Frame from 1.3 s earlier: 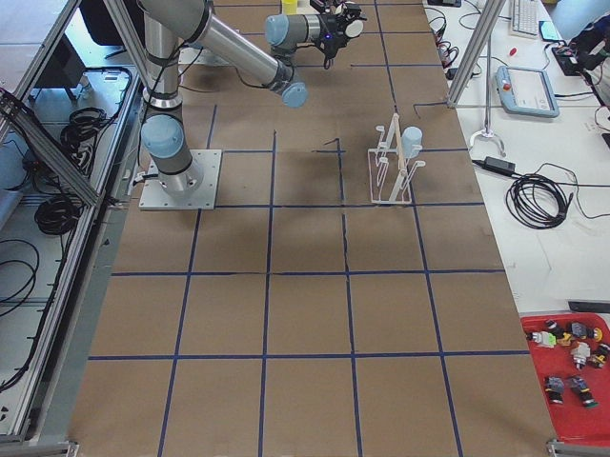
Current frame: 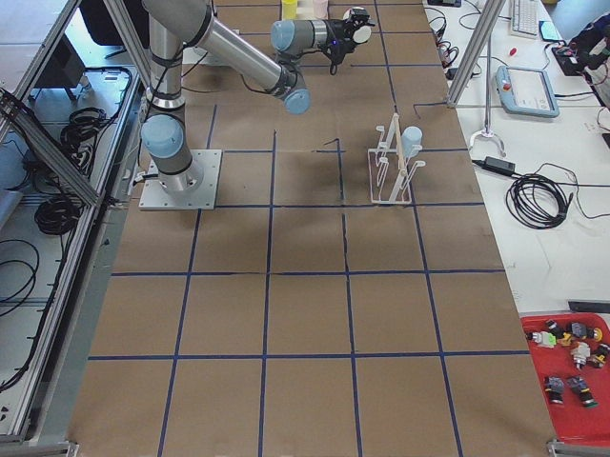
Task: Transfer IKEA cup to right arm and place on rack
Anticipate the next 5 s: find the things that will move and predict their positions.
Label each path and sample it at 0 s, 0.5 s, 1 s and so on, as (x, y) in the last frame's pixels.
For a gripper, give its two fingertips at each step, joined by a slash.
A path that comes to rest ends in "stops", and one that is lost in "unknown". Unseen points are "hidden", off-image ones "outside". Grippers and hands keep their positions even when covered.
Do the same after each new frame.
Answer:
white cup: (361, 33) (374, 50) (386, 67) (401, 86) (419, 109) (426, 128) (430, 146) (430, 156) (426, 157) (422, 164) (417, 171)
robot's right gripper: (376, 25)/(369, 40) (388, 34)/(383, 52) (398, 52)/(398, 71) (409, 84)/(411, 102) (431, 103)/(434, 120) (445, 127)/(448, 143) (448, 140)/(452, 156) (445, 146)/(449, 161) (440, 147)/(443, 162) (437, 141)/(442, 165) (442, 120)/(448, 144)

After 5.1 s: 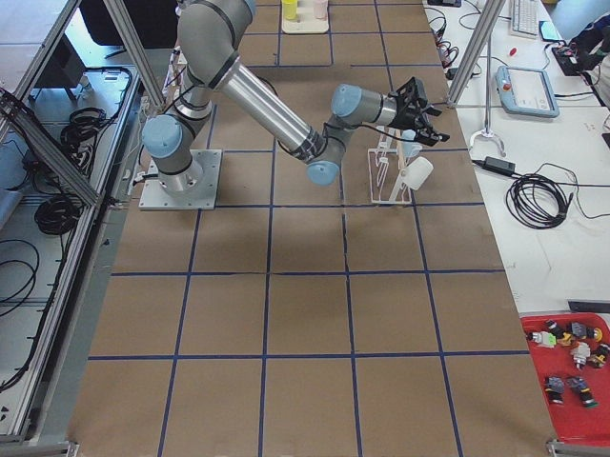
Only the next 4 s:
robot's right gripper: (442, 115)/(448, 139) (429, 84)/(435, 108) (381, 68)/(384, 91) (330, 73)/(330, 95) (311, 67)/(311, 88) stops

